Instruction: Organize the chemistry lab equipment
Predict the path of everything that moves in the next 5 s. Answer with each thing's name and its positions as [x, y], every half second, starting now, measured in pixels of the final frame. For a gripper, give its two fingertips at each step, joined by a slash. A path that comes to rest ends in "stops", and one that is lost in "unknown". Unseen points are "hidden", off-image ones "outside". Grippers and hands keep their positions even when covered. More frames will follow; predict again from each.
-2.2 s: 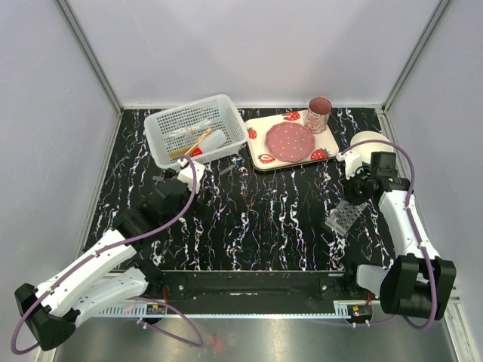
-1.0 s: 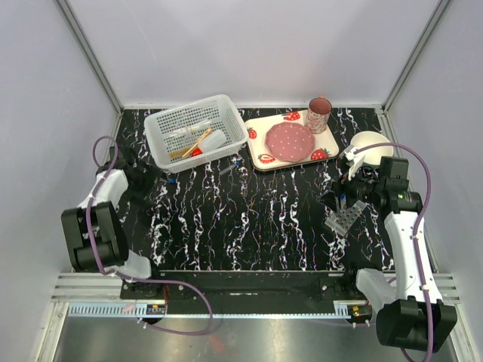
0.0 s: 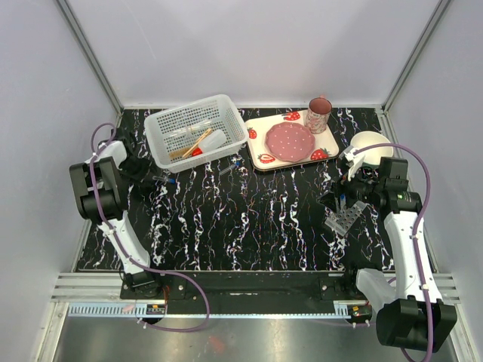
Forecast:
blue-capped test tube: [165, 179] [165, 182] [168, 195] [193, 207] [223, 193] [240, 186] [247, 180] [248, 178] [259, 188] [277, 208] [282, 222]
left gripper: [152, 184]/[156, 175] [155, 183]/[157, 178] [160, 191]/[162, 188] [187, 203]/[189, 200] [216, 188]/[217, 185] [232, 183]/[234, 180] [239, 179]/[241, 175] [241, 179]/[242, 173] [231, 196]/[241, 179] [243, 252]/[260, 233] [269, 232]/[266, 218]
right gripper: [319, 199]/[337, 212] [319, 199]/[337, 212] [318, 200]/[337, 212] [306, 215]/[332, 224] [278, 210]/[304, 210] [257, 195]/[281, 196] [253, 187]/[266, 184] [254, 183]/[259, 180] [266, 191]/[269, 188] [285, 211]/[287, 206] [291, 225]/[292, 220]

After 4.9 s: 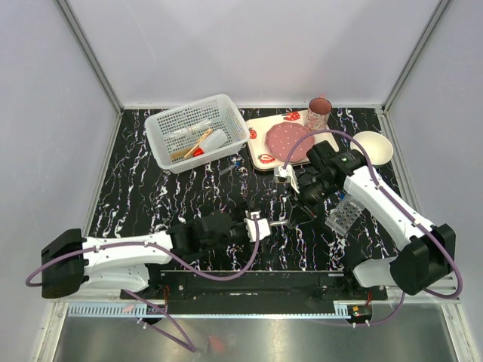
blue-capped test tube: [281, 222] [285, 222] [287, 221] [289, 219] [287, 214] [285, 210] [285, 210] [297, 207] hidden hidden hidden
left gripper: [267, 233]/[264, 218] [281, 227]/[280, 221] [284, 226]/[282, 221] [285, 224]/[283, 220] [284, 221]/[282, 218] [284, 219]/[280, 215] [280, 229]/[285, 219] [244, 221]/[258, 203] [212, 209]/[224, 190] [204, 218]/[214, 198] [202, 220]/[211, 200]
right gripper: [291, 225]/[292, 220] [291, 225]/[294, 219] [290, 224]/[305, 219] [289, 222]/[313, 219] [286, 215]/[309, 214] [284, 209]/[301, 209] [286, 207]/[291, 206] [299, 203]/[302, 205] [319, 201]/[323, 203] [339, 203]/[343, 205] [344, 203]/[348, 205]

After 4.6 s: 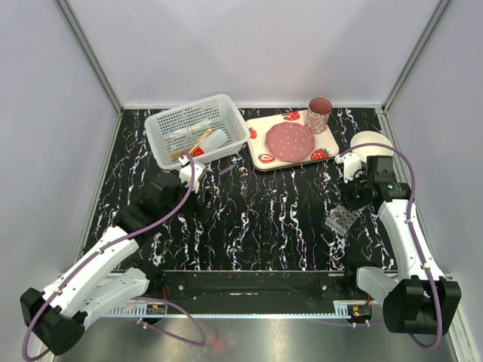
blue-capped test tube: [229, 168] [229, 168] [229, 168] [229, 168] [229, 168] [229, 168] hidden [229, 168] [229, 168] [230, 179] [263, 202]
left gripper: [202, 220]/[211, 200] [202, 220]/[211, 200] [202, 220]/[211, 200] [202, 220]/[211, 198] [210, 216]/[220, 195] [223, 198]/[234, 179] [230, 178]/[239, 167] [229, 173]/[236, 166] [229, 171]/[233, 167] [227, 184]/[230, 181] [258, 212]/[260, 208]
right gripper: [344, 204]/[349, 206] [343, 203]/[348, 205] [343, 203]/[348, 205] [337, 200]/[346, 210] [323, 202]/[339, 214] [312, 206]/[332, 218] [312, 206]/[332, 218] [312, 205]/[333, 218] [313, 205]/[334, 218] [313, 204]/[334, 218] [307, 189]/[334, 195]

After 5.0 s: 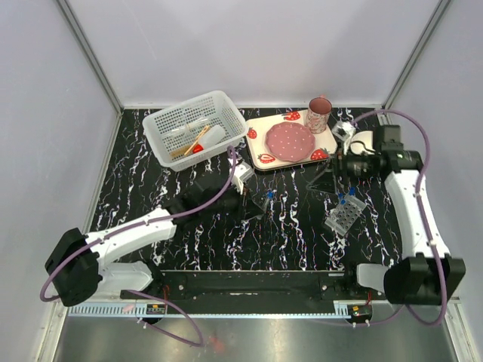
blue-capped test tube: [266, 204] [281, 204] [289, 202] [309, 202] [337, 201] hidden hidden hidden hidden [338, 208] [338, 208]
left gripper: [261, 214]/[263, 210] [278, 216]/[279, 212] [285, 216]/[286, 211] [255, 214]/[261, 200] [197, 215]/[209, 191] [190, 228]/[200, 206] [191, 228]/[201, 206] [191, 228]/[201, 206] [190, 228]/[200, 204] [183, 224]/[195, 200] [173, 201]/[190, 173]
right gripper: [306, 187]/[334, 193] [287, 203]/[311, 201] [289, 200]/[300, 200] [308, 198]/[312, 199] [336, 199]/[341, 202] [337, 203]/[341, 206] [337, 204]/[342, 207] [338, 207]/[343, 210] [337, 203]/[348, 214] [339, 177]/[352, 189] [357, 154]/[361, 172]

